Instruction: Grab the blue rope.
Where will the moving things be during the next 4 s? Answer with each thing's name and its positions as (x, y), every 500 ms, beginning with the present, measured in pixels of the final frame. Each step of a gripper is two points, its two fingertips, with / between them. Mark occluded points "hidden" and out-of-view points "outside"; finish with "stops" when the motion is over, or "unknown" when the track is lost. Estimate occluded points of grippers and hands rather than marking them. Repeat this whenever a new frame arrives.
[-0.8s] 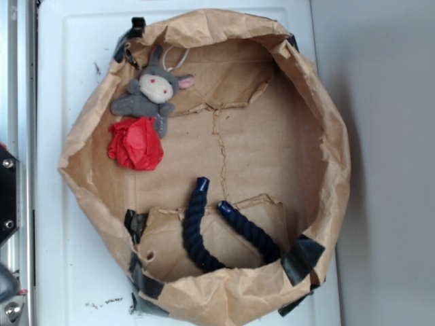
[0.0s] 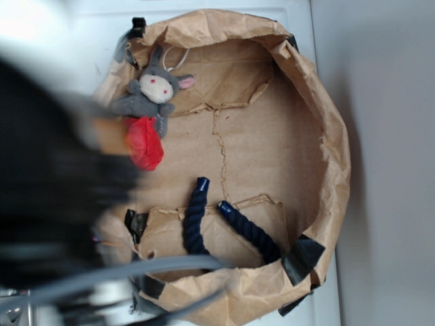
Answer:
dark blue rope: (227, 236) (227, 236) (227, 236) (227, 236) (227, 237) (225, 237) (224, 238) (227, 236) (220, 209)
black robot gripper: (58, 234)/(102, 207) (151, 212)/(193, 185) (235, 129)/(275, 109) (218, 169)/(256, 149) (203, 199)/(238, 181) (191, 211)/(221, 200) (179, 224)/(204, 219) (179, 200)/(202, 194) (187, 158)/(210, 153)

